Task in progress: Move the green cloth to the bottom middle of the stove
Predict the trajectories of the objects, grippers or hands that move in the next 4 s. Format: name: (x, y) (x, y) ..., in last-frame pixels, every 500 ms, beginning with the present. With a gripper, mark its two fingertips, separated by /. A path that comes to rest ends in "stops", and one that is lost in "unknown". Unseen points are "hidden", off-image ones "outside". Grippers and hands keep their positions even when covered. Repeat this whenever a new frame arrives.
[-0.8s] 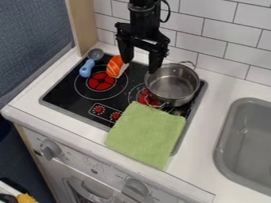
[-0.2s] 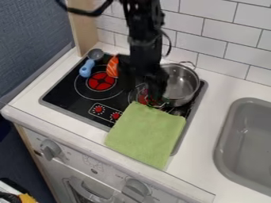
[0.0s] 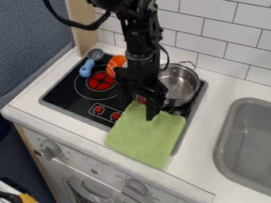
green cloth: (146, 134) (146, 133) (147, 131) (116, 116) (92, 106) (79, 104) (77, 106) (79, 110) (79, 111)
black robot gripper: (126, 109)/(150, 119) (128, 115)/(153, 126) (128, 114)/(152, 127) (97, 100)/(120, 112) (75, 90)/(96, 102) (66, 88)/(84, 100) (64, 88)/(84, 100) (65, 89)/(86, 100) (66, 90)/(88, 100)

